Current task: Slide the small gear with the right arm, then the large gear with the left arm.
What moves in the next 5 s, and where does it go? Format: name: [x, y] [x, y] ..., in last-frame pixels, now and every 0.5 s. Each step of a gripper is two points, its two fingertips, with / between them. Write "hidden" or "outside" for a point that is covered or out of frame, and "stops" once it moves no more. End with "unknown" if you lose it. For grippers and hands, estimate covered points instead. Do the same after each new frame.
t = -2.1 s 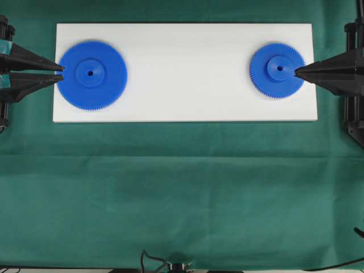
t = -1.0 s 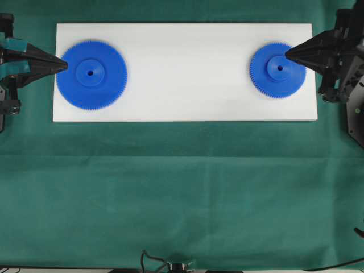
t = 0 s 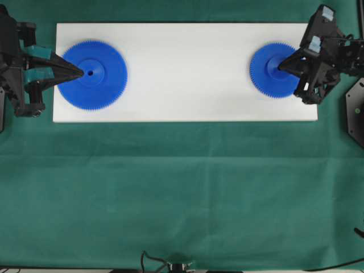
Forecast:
large blue gear: [92, 75] [92, 75] [92, 75] [92, 75] [92, 75] [81, 75] stops
small blue gear: [278, 71] [275, 69] [255, 70] [211, 72] [166, 75] [143, 75] [143, 75] [143, 75] [165, 78] [215, 79] [264, 79]
right gripper: [278, 66]/[279, 69] [274, 65]/[275, 68] [254, 65]/[254, 68] [208, 68]/[209, 71] [163, 71]/[163, 73] [139, 70]/[139, 73] [138, 70]/[139, 73] [138, 70]/[139, 73] [161, 74]/[161, 76] [212, 75]/[213, 77] [264, 75]/[264, 78]

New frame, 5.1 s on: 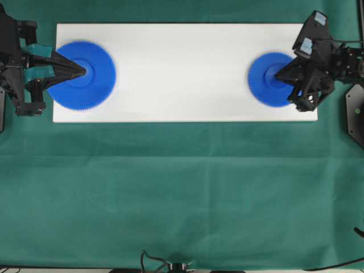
large blue gear: [81, 75] [81, 75] [81, 75] [81, 75] [81, 75] [81, 75] [81, 75] [81, 75] [82, 75] [82, 75] [121, 72]
small blue gear: [275, 80] [284, 79] stops
left gripper: [86, 70]/[86, 73] [86, 70]/[86, 73] [86, 69]/[86, 72] [86, 70]/[86, 73] [82, 72]/[82, 74] [80, 73]/[79, 76] [84, 73]/[83, 76] [82, 71]/[81, 74] [82, 70]/[82, 73] [82, 70]/[82, 73] [124, 68]/[123, 71]
right gripper: [275, 75]/[276, 78] [284, 74]/[284, 77] [284, 71]/[284, 74] [283, 57]/[283, 61] [282, 45]/[282, 48] [280, 46]/[281, 49] [279, 47]/[279, 49] stops

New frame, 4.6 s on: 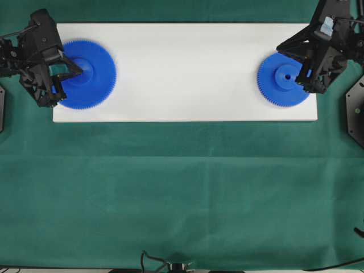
large blue gear: [82, 75] [129, 72] [203, 77] [213, 77] [222, 78] [220, 78] [169, 79] [119, 80] [89, 80] stops
left gripper: [82, 70]/[82, 73] [132, 68]/[131, 71] [207, 73]/[207, 76] [218, 73]/[217, 76] [227, 74]/[227, 76] [225, 74]/[224, 77] [173, 75]/[172, 78] [120, 76]/[120, 79] [90, 75]/[89, 78] [90, 74]/[90, 76] [91, 72]/[90, 74]
right gripper: [276, 47]/[277, 50] [276, 47]/[277, 50] [276, 48]/[277, 51] [276, 48]/[277, 51] [276, 48]/[276, 51] [275, 49]/[275, 52] [273, 51]/[273, 54] [271, 53]/[271, 57] stops

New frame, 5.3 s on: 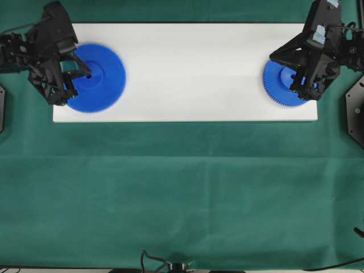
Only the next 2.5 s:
left gripper: [91, 71]/[90, 73] [93, 61]/[92, 64] [95, 60]/[94, 63] [93, 69]/[93, 71] [94, 73]/[94, 76] [95, 78]/[95, 81]
right gripper: [270, 55]/[270, 58] [269, 55]/[270, 58] [268, 56]/[269, 59] [266, 63]/[266, 66] [263, 71]/[264, 75] [261, 80]/[261, 84]

